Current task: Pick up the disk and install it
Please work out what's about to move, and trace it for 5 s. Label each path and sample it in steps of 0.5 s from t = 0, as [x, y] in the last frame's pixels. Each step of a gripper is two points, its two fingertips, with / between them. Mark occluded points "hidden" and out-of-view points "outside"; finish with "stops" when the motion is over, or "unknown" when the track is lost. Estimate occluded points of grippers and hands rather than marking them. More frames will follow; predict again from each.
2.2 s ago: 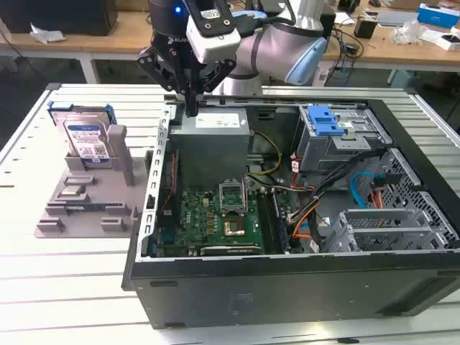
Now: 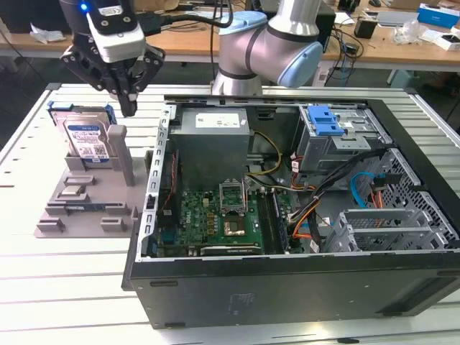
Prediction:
black two-finger robot gripper: [126, 116]/[132, 115] [116, 116]/[122, 115] [107, 116]/[113, 115] [97, 116]/[103, 115] [88, 116]/[94, 115] [72, 116]/[78, 115] [61, 116]/[68, 115] [50, 116]/[57, 115] [39, 116]/[45, 115] [28, 116]/[34, 115] [16, 117]/[23, 116]

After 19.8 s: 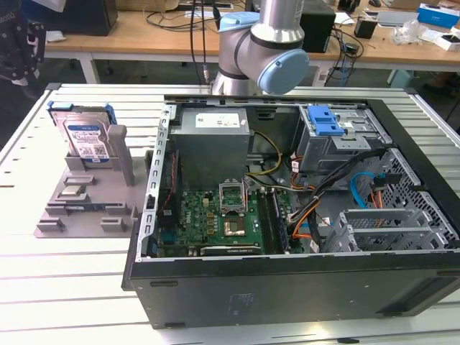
black two-finger robot gripper: [32, 99]/[37, 96] [32, 99]/[36, 96] [32, 98]/[36, 95] [32, 98]/[36, 95] [32, 98]/[36, 95] [30, 100]/[38, 92] [27, 103]/[41, 88] [24, 105]/[44, 84] [28, 103]/[47, 82] [32, 100]/[50, 80] [36, 100]/[53, 80]

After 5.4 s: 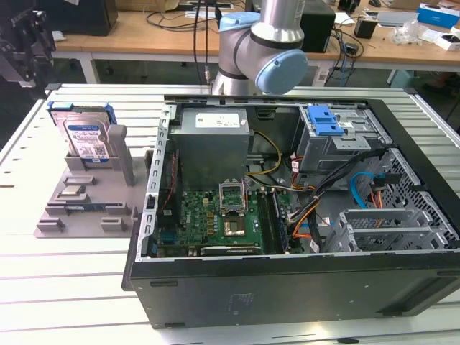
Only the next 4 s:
black two-finger robot gripper: [39, 101]/[55, 80] [41, 103]/[57, 84] [43, 106]/[59, 87] [45, 108]/[60, 91] [48, 111]/[62, 94] [50, 114]/[63, 97] [52, 116]/[65, 99] [54, 119]/[66, 102] [56, 121]/[68, 104]

